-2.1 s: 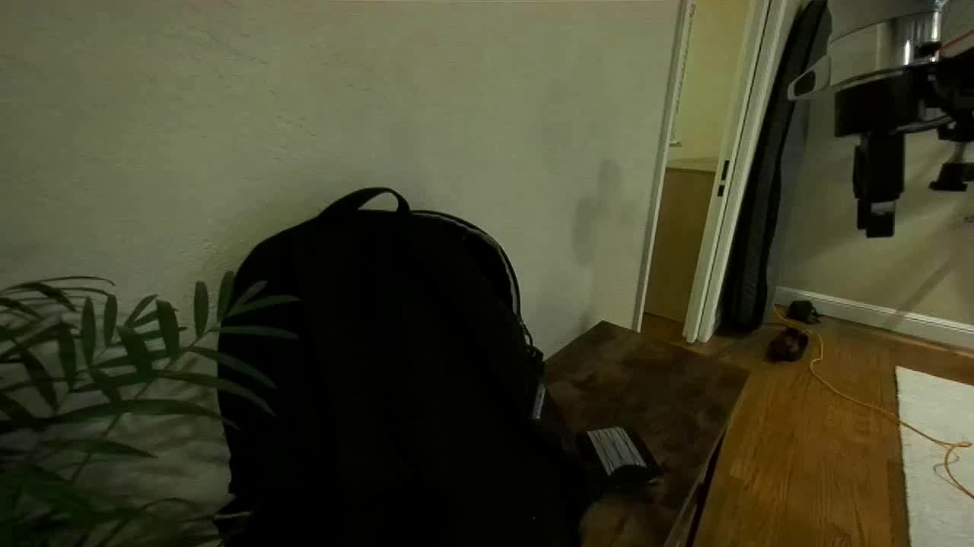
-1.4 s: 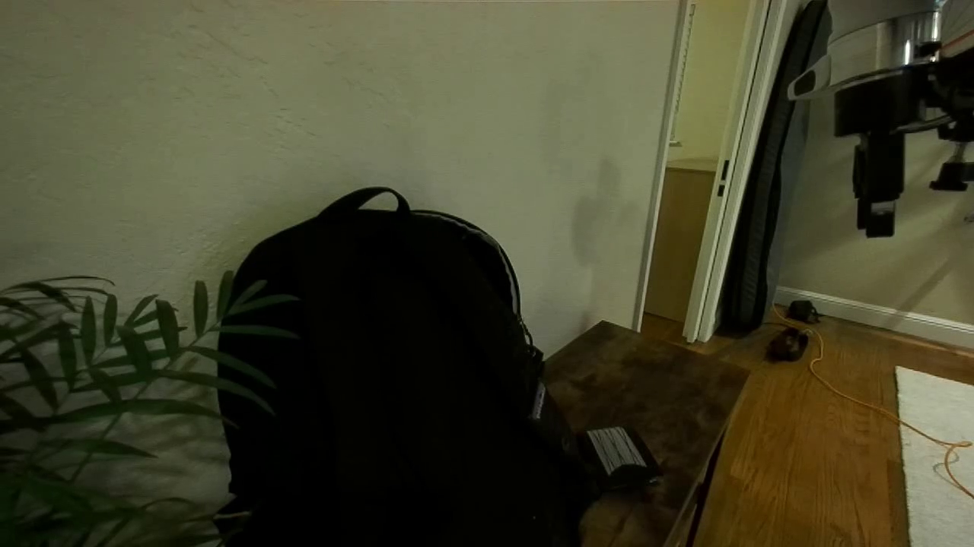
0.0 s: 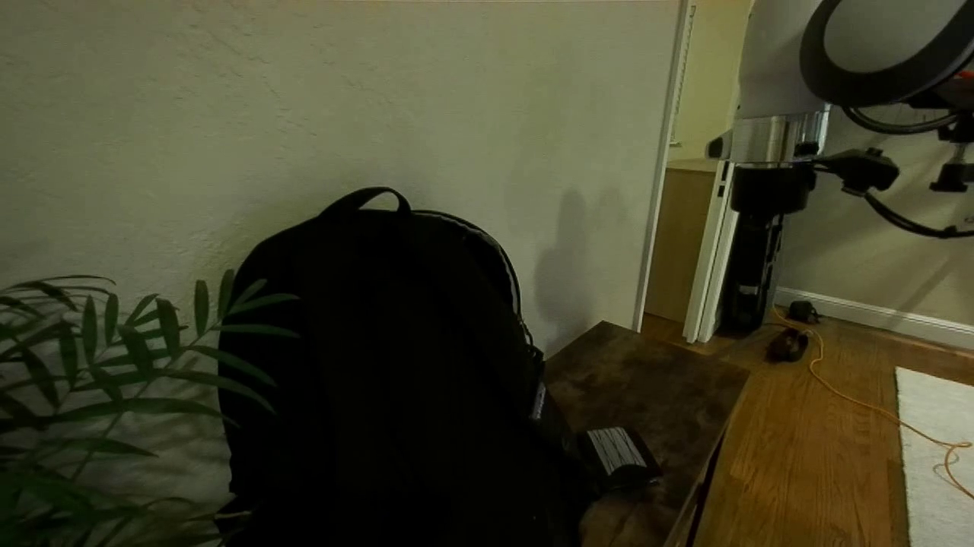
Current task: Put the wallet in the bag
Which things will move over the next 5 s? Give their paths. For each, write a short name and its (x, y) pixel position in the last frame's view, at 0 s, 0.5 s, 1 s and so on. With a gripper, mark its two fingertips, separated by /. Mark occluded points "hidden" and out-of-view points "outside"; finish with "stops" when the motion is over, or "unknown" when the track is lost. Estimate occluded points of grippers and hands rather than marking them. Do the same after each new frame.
gripper: (758, 285)/(747, 308) (754, 290)/(742, 313) (744, 317)/(728, 340) (726, 360)/(702, 383) (723, 369)/(699, 392) (717, 373)/(692, 396) (700, 395)/(670, 416) (675, 414)/(645, 436) (675, 414)/(644, 436) (659, 419)/(624, 438) (648, 426)/(606, 437)

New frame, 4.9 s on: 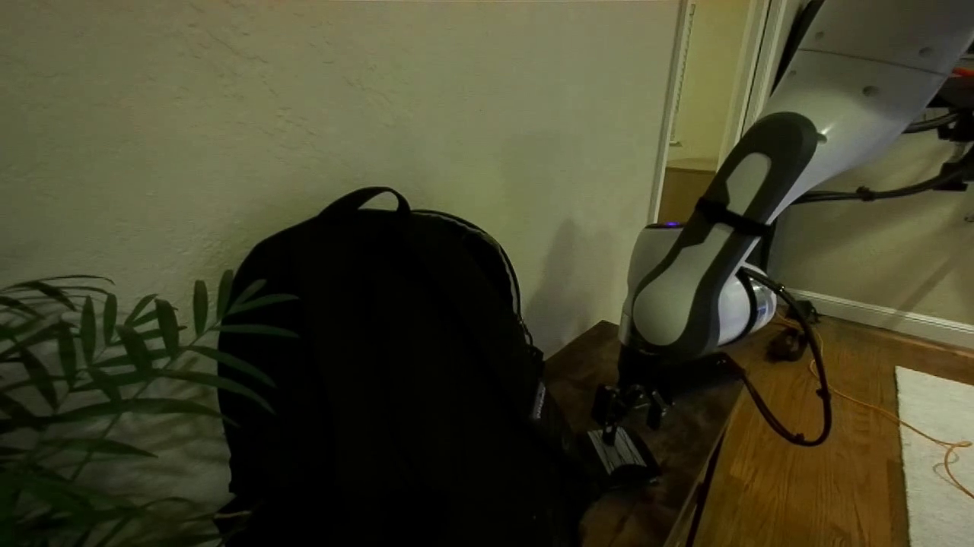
gripper: (651, 425)/(611, 439) (634, 425)/(600, 431) (630, 424)/(603, 428) (647, 413)/(603, 421) (660, 407)/(613, 415) (680, 432)/(632, 443) (681, 452)/(634, 464) (664, 444)/(617, 455) stops

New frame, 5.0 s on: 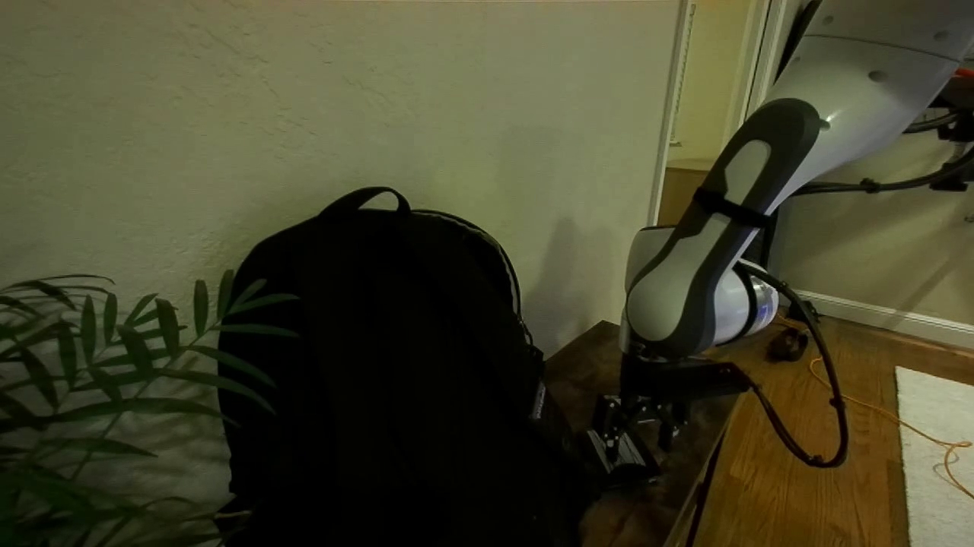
black wallet with grey panel: (621, 457) (621, 457) (616, 457) (612, 457) (609, 454) (605, 451) (604, 450) (602, 449) (590, 445) (591, 439) (600, 439)
gripper: (662, 446)/(614, 455) (658, 443)/(611, 452) (639, 448)/(604, 451) (635, 444)/(619, 443) (644, 439)/(611, 434) (637, 435)/(589, 425) (643, 447)/(596, 436) (619, 445)/(592, 438) (599, 439)/(594, 437) (597, 429)/(595, 428) (609, 425)/(607, 424)

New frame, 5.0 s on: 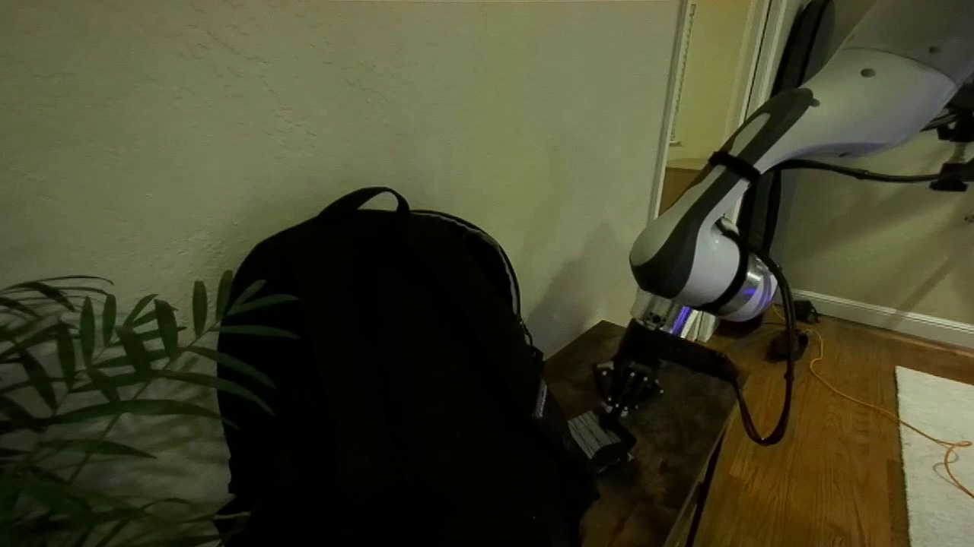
black wallet with grey panel: (600, 439) (614, 418) (624, 410) (628, 421) (631, 425) stops
gripper: (609, 425)/(607, 424) (612, 393)/(610, 393) (626, 386)/(624, 387) (616, 405)/(615, 407) (625, 394)/(605, 406) (648, 380)/(609, 401) (661, 367)/(618, 386) (670, 376)/(630, 396) (670, 381)/(631, 402) (669, 381)/(630, 402) (660, 384)/(623, 407)

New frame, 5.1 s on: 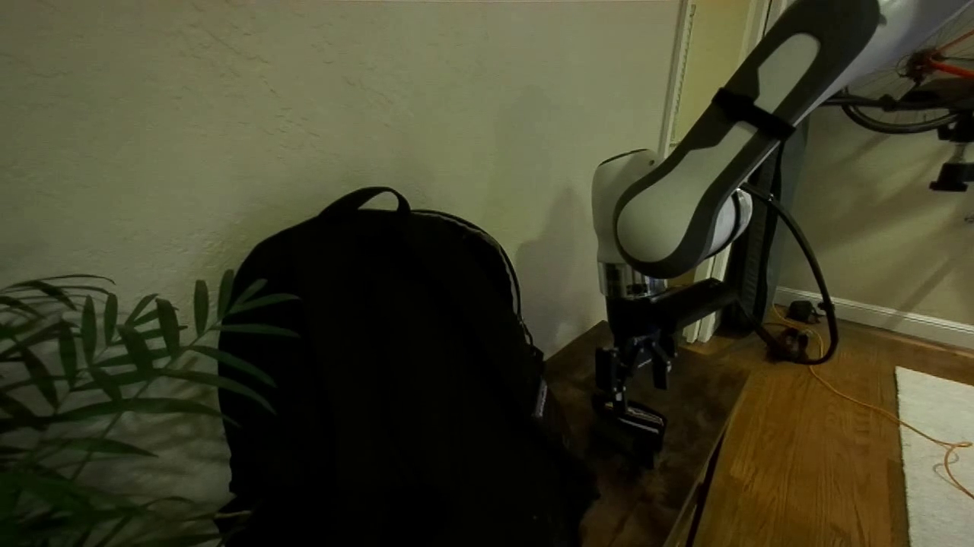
black wallet with grey panel: (629, 428) (629, 428) (629, 428) (629, 428) (629, 428) (630, 425) (630, 421) (636, 411) (638, 384) (626, 343) (605, 306)
gripper: (659, 386)/(623, 409) (655, 391)/(621, 417) (650, 398)/(619, 426) (648, 402)/(619, 431) (653, 409)/(625, 438) (638, 415)/(621, 434) (633, 419)/(627, 425) (638, 415)/(633, 421) (643, 382)/(636, 388) (632, 344)/(626, 349) (607, 306)/(600, 311)

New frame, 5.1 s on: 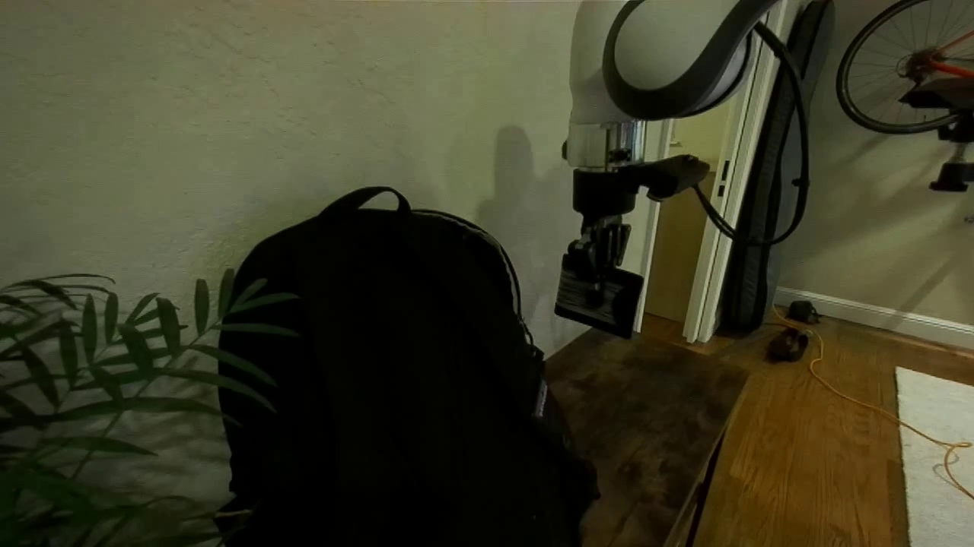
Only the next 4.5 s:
black wallet with grey panel: (598, 296) (578, 281) (564, 268) (549, 256) (535, 250) (517, 250) (497, 252) (477, 253) hidden hidden
gripper: (601, 298)/(595, 303) (581, 282)/(576, 287) (566, 271)/(561, 276) (551, 260)/(546, 265) (535, 253)/(530, 259) (517, 251)/(513, 258) (499, 261)/(496, 269) (472, 254)/(470, 262) (461, 267)/(458, 274) (460, 283)/(458, 294)

